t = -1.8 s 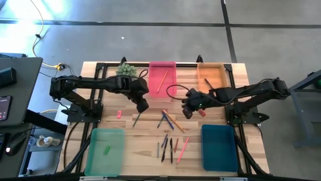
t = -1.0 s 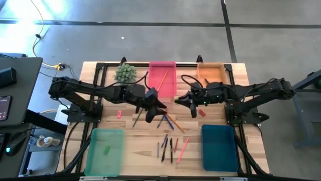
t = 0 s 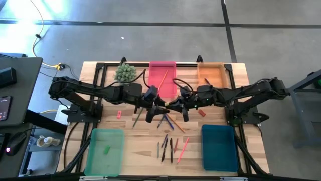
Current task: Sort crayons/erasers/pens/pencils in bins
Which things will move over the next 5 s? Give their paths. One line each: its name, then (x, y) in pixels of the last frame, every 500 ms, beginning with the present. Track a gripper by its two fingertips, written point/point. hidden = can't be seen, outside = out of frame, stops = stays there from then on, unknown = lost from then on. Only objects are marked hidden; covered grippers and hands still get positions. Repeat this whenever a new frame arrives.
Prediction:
yellow-green eraser: (167, 104) (167, 104) (167, 100) (166, 100) (166, 100) (156, 105) (140, 115) hidden hidden hidden hidden
robot's left gripper: (170, 107)/(170, 111) (170, 107)/(170, 109) (170, 105)/(170, 108) (170, 105)/(170, 106) (170, 105)/(170, 105) (159, 107)/(159, 107) (138, 119)/(138, 119) (119, 134)/(119, 134) (111, 142)/(111, 142) (108, 144)/(110, 145) (108, 143)/(113, 146)
robot's right gripper: (166, 106)/(166, 106) (165, 105)/(165, 105) (165, 101)/(165, 101) (165, 102)/(165, 102) (165, 104)/(165, 102) (169, 104)/(171, 99) (177, 106)/(179, 101) stops

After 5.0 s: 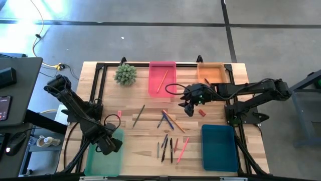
orange pencil: (174, 121) (174, 121) (174, 121) (174, 121) (174, 121) (174, 121) (174, 121) (174, 121) (175, 119) (176, 116) (167, 97)
robot's left gripper: (107, 143)/(112, 145) (122, 123)/(126, 126) (119, 103)/(123, 107) (118, 94)/(121, 98) stops
robot's right gripper: (179, 105)/(180, 99) (179, 105)/(181, 100) (178, 114)/(182, 109) (171, 121)/(176, 117) (169, 117)/(174, 113) (170, 119)/(173, 116) (170, 118)/(173, 115) (170, 119)/(173, 116) (172, 117)/(173, 117) (171, 111)/(171, 111) (163, 93)/(163, 93)

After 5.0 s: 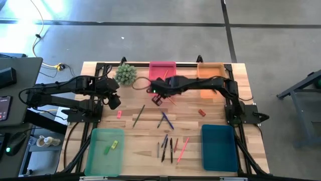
orange pencil: (167, 96) (165, 79) stops
robot's left gripper: (117, 92)/(119, 97) (116, 93)/(119, 97) (115, 92)/(119, 95) (115, 92)/(119, 94) (115, 92)/(120, 95) (115, 96)/(119, 98) (112, 100)/(117, 102) (113, 102)/(118, 105) (111, 111)/(118, 113) (113, 115)/(119, 116) (115, 115)/(121, 116)
robot's right gripper: (162, 91)/(162, 91) (158, 76)/(158, 76) (158, 72)/(158, 72) (160, 74)/(160, 74) (160, 78)/(162, 77) (163, 76)/(167, 73) (168, 75)/(171, 72) (176, 74)/(179, 70) (184, 76)/(185, 72) stops

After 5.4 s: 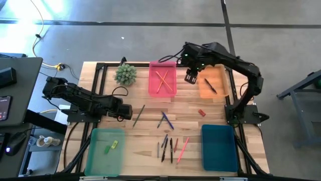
robot's left gripper: (117, 115)/(121, 115) (118, 115)/(120, 115) (121, 114)/(123, 115) (116, 121)/(117, 122) (104, 138)/(106, 139) (105, 143)/(107, 143) (107, 145)/(111, 147) (109, 143)/(114, 145) (120, 125)/(123, 127) (122, 98)/(126, 100) (120, 88)/(124, 90)
robot's right gripper: (189, 73)/(191, 69) (193, 77)/(196, 73) (194, 78)/(197, 74) (194, 78)/(197, 74) (194, 78)/(196, 73) (193, 78)/(195, 74) (194, 79)/(196, 74) (194, 79)/(196, 74) (194, 85)/(196, 80) (187, 100)/(190, 96) (171, 102)/(174, 98)

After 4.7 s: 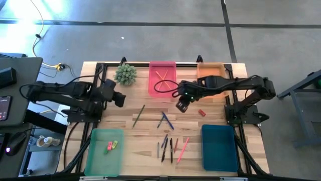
robot's left gripper: (122, 94)/(126, 96) (120, 88)/(124, 90) (121, 89)/(124, 91) (121, 89)/(124, 92) (121, 89)/(124, 92) (121, 90)/(124, 93) (121, 90)/(124, 93) (121, 89)/(124, 91) (126, 89)/(129, 92) (133, 89)/(136, 91) (141, 89)/(144, 89)
robot's right gripper: (179, 101)/(181, 97) (167, 105)/(170, 101) (167, 113)/(171, 110) (168, 121)/(172, 118) (169, 126)/(172, 123) (171, 125)/(172, 125) (176, 121)/(176, 120) (180, 102)/(180, 102) (191, 85)/(191, 84) (206, 83)/(207, 83) (209, 86)/(210, 85)

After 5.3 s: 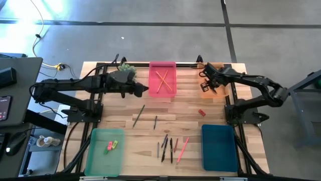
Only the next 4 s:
robot's left gripper: (145, 87)/(148, 88) (149, 99)/(153, 101) (152, 111)/(156, 112) (153, 117)/(157, 118) (146, 114)/(150, 116) (148, 112)/(153, 114) (153, 117)/(158, 119) (154, 118)/(158, 120) (153, 120)/(157, 122)
robot's right gripper: (211, 85)/(212, 85) (211, 87)/(212, 87) (209, 87)/(212, 85) (207, 83)/(210, 81) stops

